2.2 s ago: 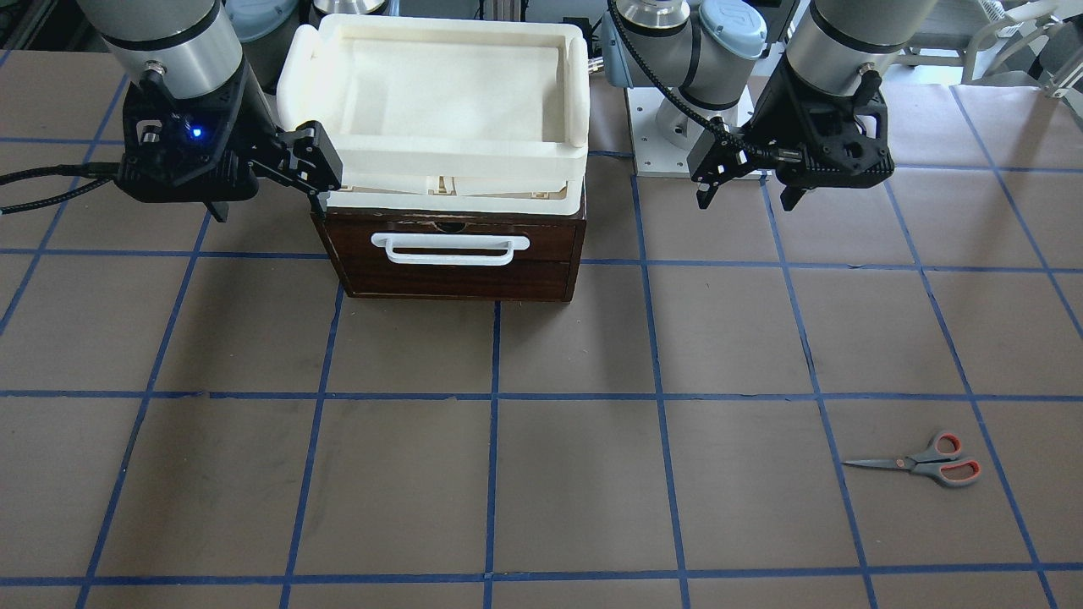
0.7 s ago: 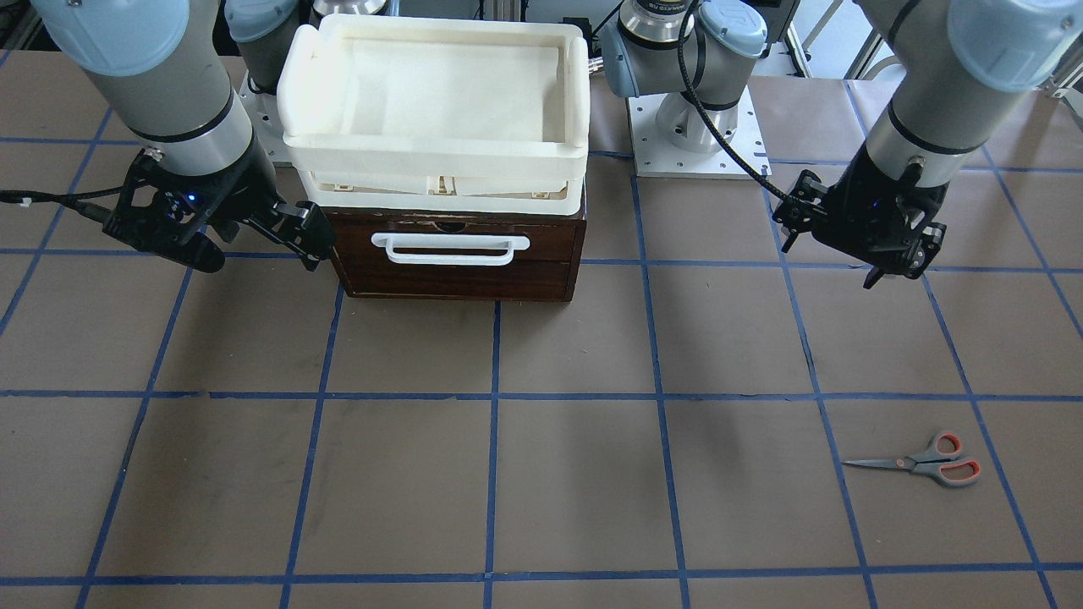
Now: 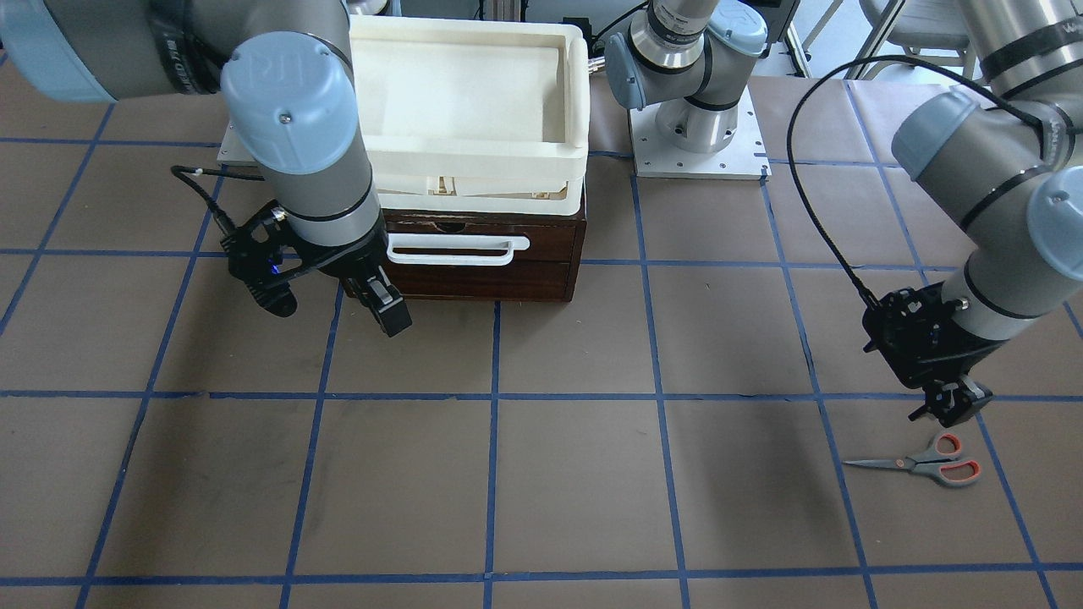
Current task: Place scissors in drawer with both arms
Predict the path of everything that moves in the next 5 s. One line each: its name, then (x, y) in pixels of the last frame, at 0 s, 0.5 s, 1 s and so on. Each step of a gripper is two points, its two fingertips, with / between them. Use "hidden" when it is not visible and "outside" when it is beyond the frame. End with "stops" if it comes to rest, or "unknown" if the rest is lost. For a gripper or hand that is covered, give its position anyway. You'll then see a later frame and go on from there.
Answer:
robot's left gripper: (909, 412)/(867, 351) (931, 471)/(917, 419) (936, 491)/(928, 440) (928, 489)/(912, 438) (912, 478)/(899, 431) (915, 478)/(904, 437) (921, 482)/(910, 446) (919, 479)/(911, 457) (920, 478)/(913, 457) (928, 478)/(921, 457) (938, 468)/(931, 445)
robot's right gripper: (390, 319)/(351, 261) (427, 342)/(407, 279) (436, 349)/(426, 285) (448, 343)/(441, 279) (454, 336)/(441, 272) (458, 331)/(426, 272) (454, 342)/(435, 279) (457, 337)/(455, 272) (451, 321)/(451, 255) (445, 311)/(445, 246) (444, 311)/(445, 247)

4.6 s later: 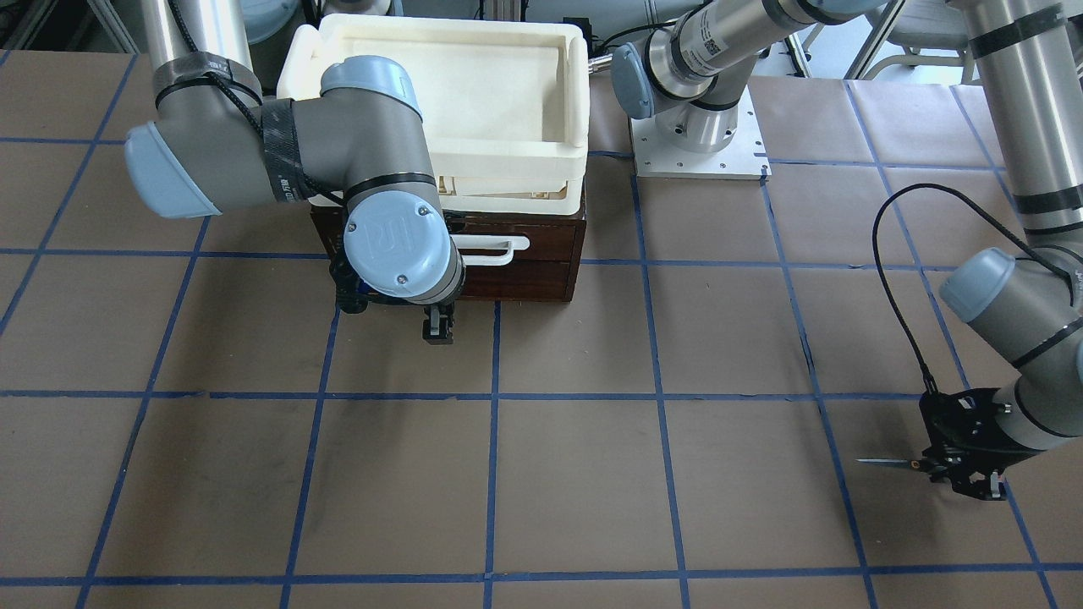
scissors with orange-grey handles: (939, 464) (932, 445) (926, 427) (906, 400) (872, 364) (839, 328) (816, 310) (793, 293) (769, 275) stops
wooden drawer with white handle: (454, 230) (454, 230) (454, 230) (454, 230) (454, 230) (454, 230) (453, 235) (452, 239) (452, 243) (451, 248) (450, 255)
robot's left gripper: (931, 478)/(924, 456) (937, 466)/(930, 443) (924, 447)/(918, 424) (918, 424)/(912, 400) (858, 373)/(853, 348) (817, 307)/(814, 283) (788, 286)/(785, 262) (763, 292)/(761, 268) stops
robot's right gripper: (444, 310)/(445, 246) (445, 311)/(445, 248) (446, 311)/(446, 248) (446, 314)/(447, 251) (447, 311)/(447, 249) (447, 311)/(447, 249) (451, 328)/(451, 266) (454, 347)/(453, 285) (454, 353)/(451, 290) (454, 359)/(448, 296) (444, 368)/(436, 304)

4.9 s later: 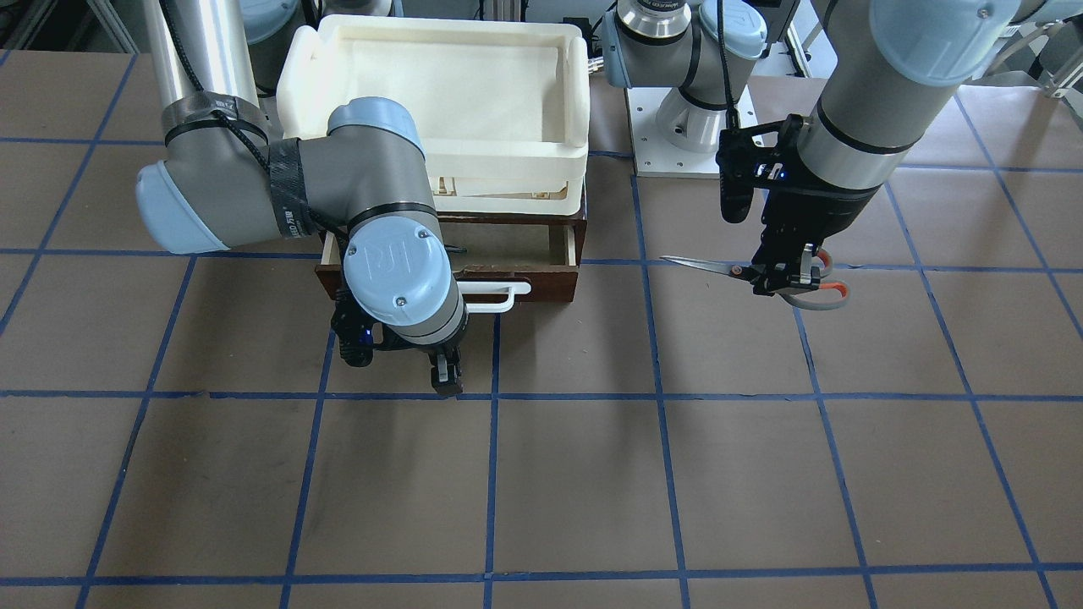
scissors with orange-grey handles: (768, 274) (770, 274) (772, 274) (772, 274) (772, 274) (772, 274) (772, 274) (772, 275) (772, 275) (735, 274) (644, 269)
wooden drawer with white handle: (450, 252) (449, 261) (448, 269) (447, 276) (446, 283) (444, 290) (442, 299) stops
robot's left gripper: (760, 291)/(758, 268) (762, 292)/(760, 268) (763, 292)/(761, 268) (765, 293)/(763, 269) (765, 293)/(763, 269) (764, 293)/(763, 269) (764, 292)/(762, 268) (763, 292)/(762, 268) (763, 292)/(762, 268) (756, 294)/(753, 270) (623, 281)/(624, 258)
robot's right gripper: (447, 366)/(439, 302) (441, 380)/(432, 316) (445, 398)/(436, 332) (449, 412)/(439, 345) (448, 423)/(438, 357) (442, 436)/(432, 369) (435, 448)/(426, 380) (434, 454)/(424, 385) (425, 433)/(409, 362) (386, 385)/(331, 330) (316, 325)/(230, 298)

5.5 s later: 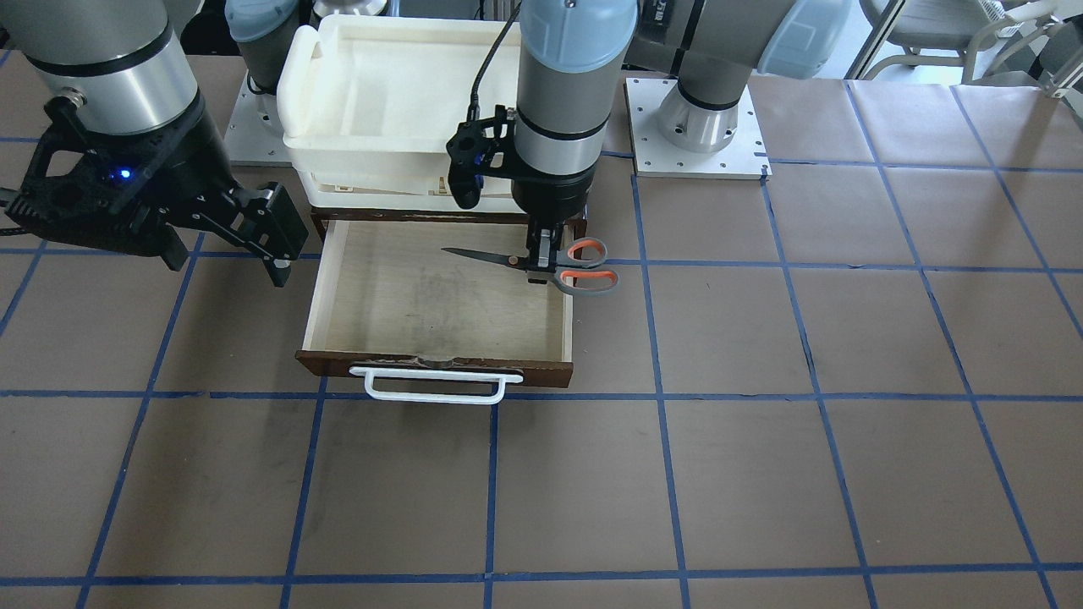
scissors with orange-grey handles: (543, 264) (520, 272) (497, 280) (483, 284) (479, 283) (474, 283) (475, 287) stops
robot's left gripper: (520, 285)/(522, 263) (491, 299)/(492, 277) (478, 299)/(479, 277) (479, 296)/(480, 275) (471, 297)/(473, 276) (468, 296)/(470, 275) (469, 298)/(471, 277) (469, 298)/(472, 277) (468, 301)/(471, 273) (462, 308)/(466, 273) (487, 306)/(487, 267)
robot's right gripper: (274, 274)/(179, 260) (231, 266)/(134, 253) (232, 266)/(136, 253) (232, 267)/(136, 254) (241, 267)/(148, 254) (242, 259)/(149, 246) (243, 258)/(150, 245) (243, 258)/(150, 245) (247, 257)/(155, 245) (247, 255)/(155, 243) (268, 248)/(176, 238)

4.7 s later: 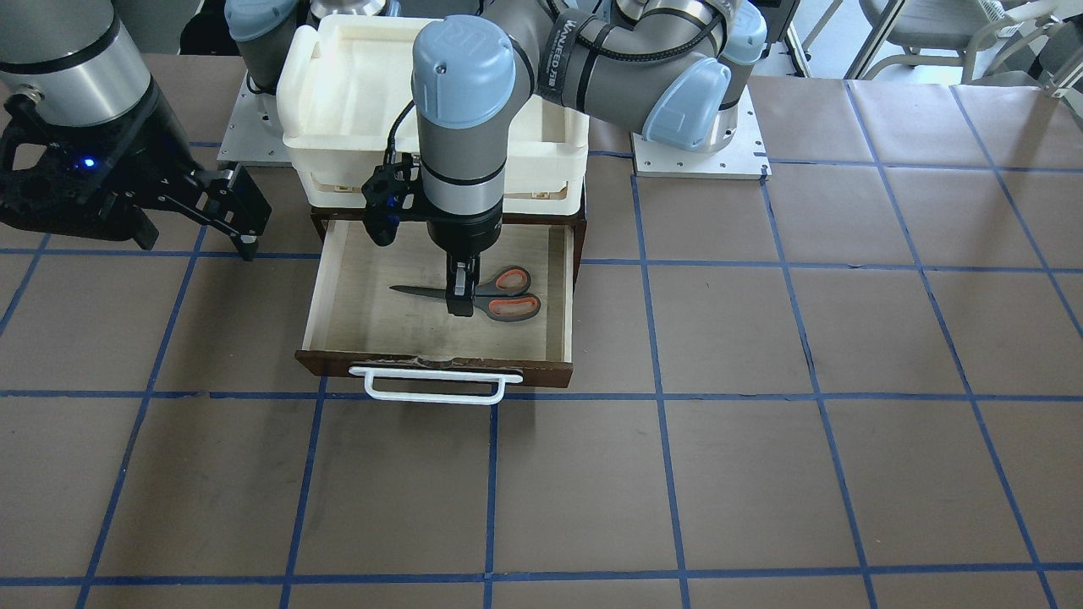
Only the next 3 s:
robot's left gripper: (463, 312)/(467, 276) (516, 290)/(512, 250) (630, 245)/(603, 206) (702, 212)/(653, 183) (770, 207)/(696, 182) (778, 199)/(695, 188) (776, 194)/(694, 188)
robot's right gripper: (253, 252)/(160, 241) (278, 244)/(186, 236) (295, 234)/(204, 228) stops

